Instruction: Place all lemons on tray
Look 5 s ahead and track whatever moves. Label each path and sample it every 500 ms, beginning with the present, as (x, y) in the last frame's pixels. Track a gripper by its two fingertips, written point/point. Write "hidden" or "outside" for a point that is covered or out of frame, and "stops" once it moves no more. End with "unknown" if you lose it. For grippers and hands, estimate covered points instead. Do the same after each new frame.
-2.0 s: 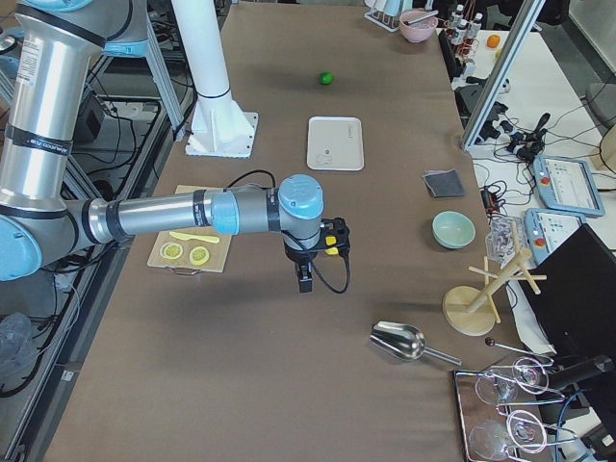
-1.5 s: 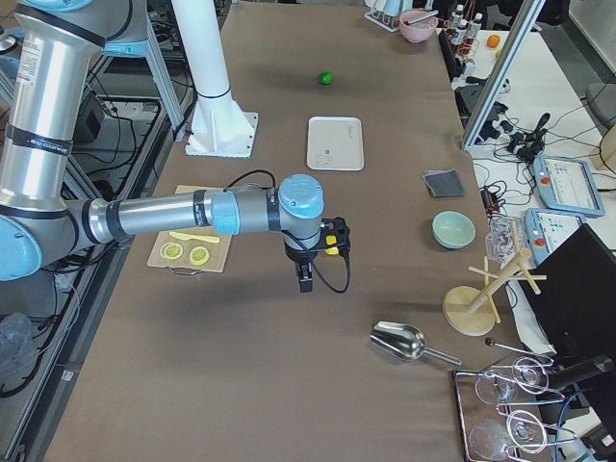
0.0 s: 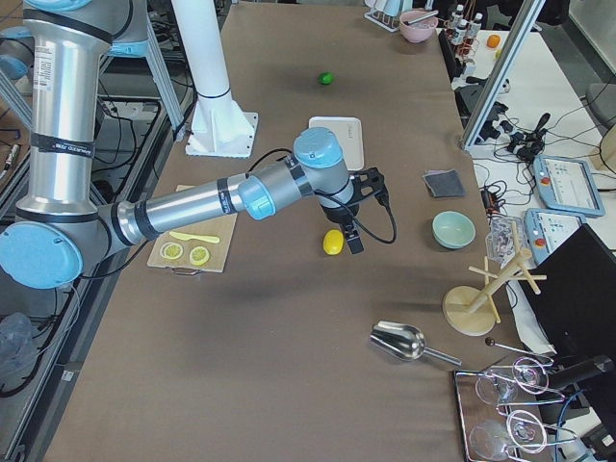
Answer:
robot's left gripper: outside outside (352, 4)/(344, 8) (337, 35)/(334, 38) (324, 57)/(321, 63) (320, 67)/(318, 74) (323, 72)/(321, 79) (323, 78)/(321, 84) (325, 83)/(323, 86) (334, 100)/(333, 103) (334, 114)/(333, 117)
robot's right gripper: (348, 222)/(358, 250) (347, 206)/(355, 232) (347, 191)/(353, 215) stops

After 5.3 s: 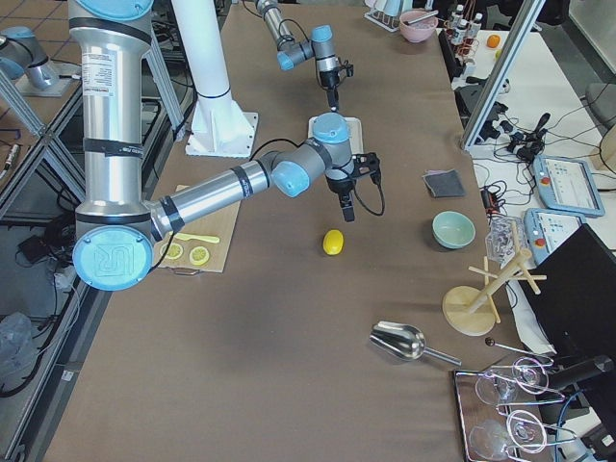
yellow lemon: (333, 242) (333, 242) (333, 242) (333, 242) (333, 242) (332, 242) (332, 242) (338, 215) (339, 180) (333, 140) (332, 133)
robot's left gripper: (335, 110)/(333, 115) (343, 87)/(340, 93) (349, 68)/(344, 73) (357, 49)/(350, 54) (361, 32)/(353, 38) stops
robot's right gripper: (345, 196)/(350, 219) (342, 210)/(347, 234) (342, 223)/(355, 244) (334, 225)/(357, 236) (325, 232)/(351, 238) (321, 237)/(346, 244) (322, 237)/(345, 244) (334, 221)/(349, 228) (337, 167)/(345, 179) (336, 130)/(339, 144) (348, 118)/(352, 138)

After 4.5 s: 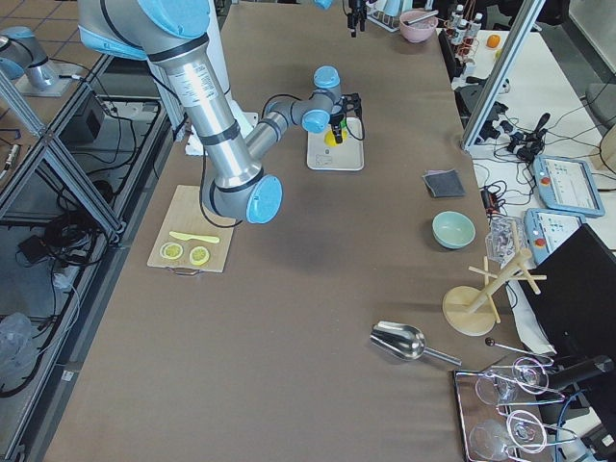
robot's left gripper: (358, 31)/(350, 37) (358, 31)/(350, 37) (359, 24)/(352, 30) outside outside outside outside outside outside stops
robot's right gripper: (336, 129)/(339, 143) (349, 119)/(353, 139) (365, 164)/(375, 186) (368, 236)/(382, 263) (330, 308)/(341, 341) (322, 321)/(331, 355) (324, 309)/(332, 343) (315, 288)/(319, 321) (315, 284)/(320, 318) (315, 280)/(321, 313) (315, 278)/(320, 312)

